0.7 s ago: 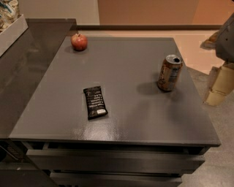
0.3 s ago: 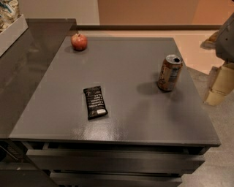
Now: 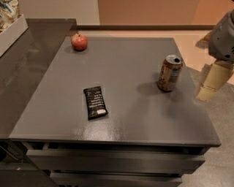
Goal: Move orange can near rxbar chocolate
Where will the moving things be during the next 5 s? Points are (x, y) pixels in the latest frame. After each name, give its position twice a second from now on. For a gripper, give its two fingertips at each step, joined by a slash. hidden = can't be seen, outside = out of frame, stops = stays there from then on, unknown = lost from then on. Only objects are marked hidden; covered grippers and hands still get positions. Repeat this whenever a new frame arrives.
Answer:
orange soda can: (170, 73) (170, 73) (170, 73) (170, 73) (170, 73) (170, 72) (171, 71) (163, 71) (146, 76) (127, 82) (116, 88)
robot gripper: (197, 101)/(197, 45) (183, 92)/(190, 43) (173, 84)/(186, 42) (170, 81)/(184, 44) (168, 78)/(181, 47) (168, 75)/(177, 52) (167, 72)/(173, 57) (161, 71)/(165, 56) (145, 76)/(146, 59) (126, 84)/(125, 65) (115, 90)/(112, 70)

